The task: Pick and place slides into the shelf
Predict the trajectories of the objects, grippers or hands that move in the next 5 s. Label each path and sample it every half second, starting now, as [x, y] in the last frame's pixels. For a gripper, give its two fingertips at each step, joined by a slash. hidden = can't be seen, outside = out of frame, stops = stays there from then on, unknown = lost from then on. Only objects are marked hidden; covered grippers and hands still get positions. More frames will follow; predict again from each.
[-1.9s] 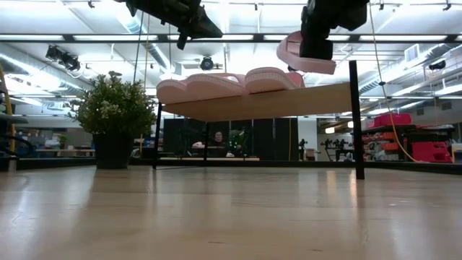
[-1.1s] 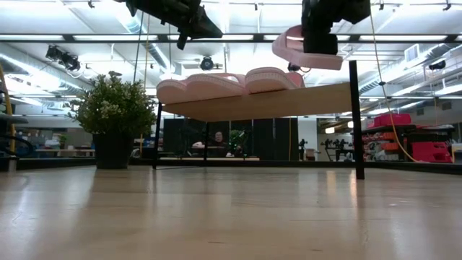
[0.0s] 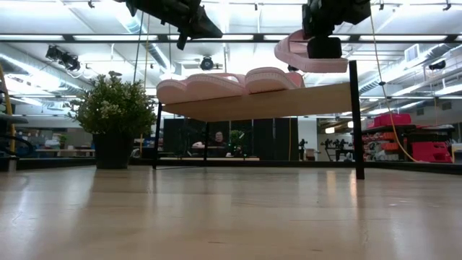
pink slide sandal: [310, 54] [312, 56] [310, 54] [309, 52] [305, 48] [300, 43] [297, 38] [293, 36] [291, 36] [289, 37] [284, 31]
robot's left gripper: [222, 36]/[222, 35] [221, 37]/[222, 36] [221, 39]/[221, 38] [231, 18]/[232, 16] [252, 28]/[252, 15] [262, 24]/[264, 5] [257, 42]/[262, 23] [256, 45]/[261, 26] [256, 42]/[259, 31] [256, 39]/[258, 35] [255, 39]/[256, 35]
robot's right gripper: [306, 34]/[306, 35] [307, 35]/[307, 36] [307, 35]/[307, 36] [306, 33]/[306, 34] [303, 27]/[303, 28] [298, 24]/[298, 25] [295, 21]/[295, 22] [290, 17]/[290, 18] [286, 18]/[286, 18] [276, 12]/[277, 19] outside/[266, 13]

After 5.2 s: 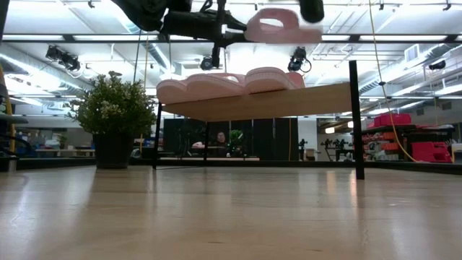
pink slide sandal: [282, 27] [273, 18] [264, 8] [258, 3] [257, 6] [262, 17] [279, 31] [298, 36] [305, 33] [305, 48] [305, 63]
pink slide sandal: [274, 81] [274, 81] [274, 81] [274, 81] [274, 81] [274, 81] [276, 81] [279, 81] [276, 81] [269, 81] [261, 82]
pink slide sandal: [218, 87] [218, 87] [218, 87] [218, 87] [218, 87] [218, 87] [218, 87] [218, 87] [216, 87] [210, 87] [205, 88]
pink slide sandal: [179, 92] [179, 92] [179, 92] [179, 92] [179, 92] [179, 92] [179, 92] [179, 92] [177, 92] [172, 93] [168, 94]
robot's left gripper: [252, 36]/[253, 32] [246, 25]/[246, 21] [250, 7]/[250, 2] [254, 5]/outside [254, 8]/[253, 2] [253, 11]/[252, 5] [251, 24]/[249, 8] [244, 35]/[243, 18] [239, 40]/[239, 24] stops
robot's right gripper: outside outside outside/[298, 7] outside outside/[274, 5] [258, 7]/[260, 13] [275, 25]/[276, 28] [292, 34]/[293, 38] [308, 36]/[310, 39] [315, 61]/[317, 63] [310, 73]/[313, 75]

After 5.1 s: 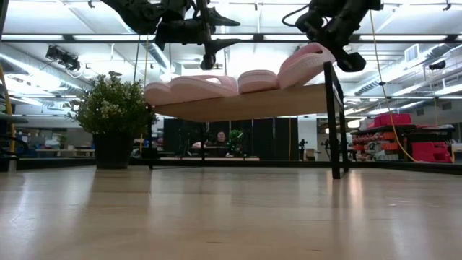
pink slide sandal: [305, 66] [304, 66] [302, 66] [302, 67] [302, 68] [300, 71] [295, 74] stops
pink slide sandal: [260, 82] [256, 82] [253, 83] stops
robot's right gripper: [309, 73]/[312, 75] [300, 66]/[302, 68] [311, 73]/[317, 77] [311, 72]/[320, 80] [312, 74]/[317, 79] [308, 81]/[315, 87] [305, 83]/[317, 91] [304, 83]/[314, 90] [305, 84]/[313, 89] [316, 85]/[324, 90] [317, 78]/[324, 84]

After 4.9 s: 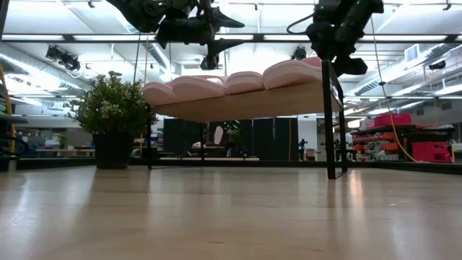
robot's left gripper: [243, 41]/[243, 26] [243, 41]/[243, 26] [243, 41]/[243, 26] [243, 41]/[243, 26] [244, 40]/[244, 26] [246, 31]/[246, 25] [217, 27]/[217, 26] [188, 29]/[188, 28] [158, 29]/[158, 28] [134, 31]/[134, 30] [122, 31]/[122, 31]
robot's right gripper: [316, 77]/[324, 85] [315, 88]/[320, 92] [310, 90]/[311, 91] [311, 90]/[317, 95] [313, 79]/[320, 85] [329, 40]/[330, 41] [326, 28]/[326, 28] [328, 23]/[328, 23] [329, 18]/[329, 18] stops

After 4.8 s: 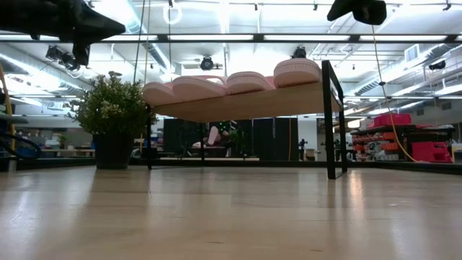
robot's left gripper: [126, 29]/[126, 28] [122, 34]/[122, 34] [123, 39]/[123, 39] [123, 44]/[123, 44] [113, 53]/[113, 53] [105, 51]/[105, 51] [108, 55]/[102, 49] stops
robot's right gripper: [330, 19]/[330, 19] [329, 20]/[329, 20] [330, 20]/[330, 20] [330, 21]/[330, 21] [330, 22]/[330, 22] [334, 24]/[334, 24] [346, 13]/[346, 13] [353, 31]/[353, 31] [366, 13]/[366, 13] [386, 22]/[386, 22] [388, 13]/[388, 13]

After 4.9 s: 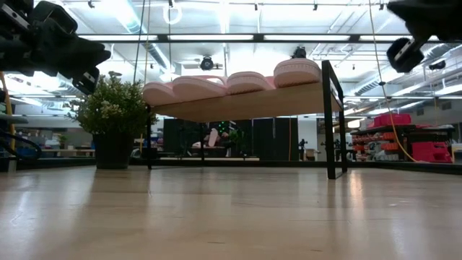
robot's right gripper: [390, 5]/[390, 5] [384, 27]/[384, 27] [378, 55]/[378, 55] [376, 61]/[376, 61] [376, 63]/[375, 63] [376, 60]/[375, 61] stops

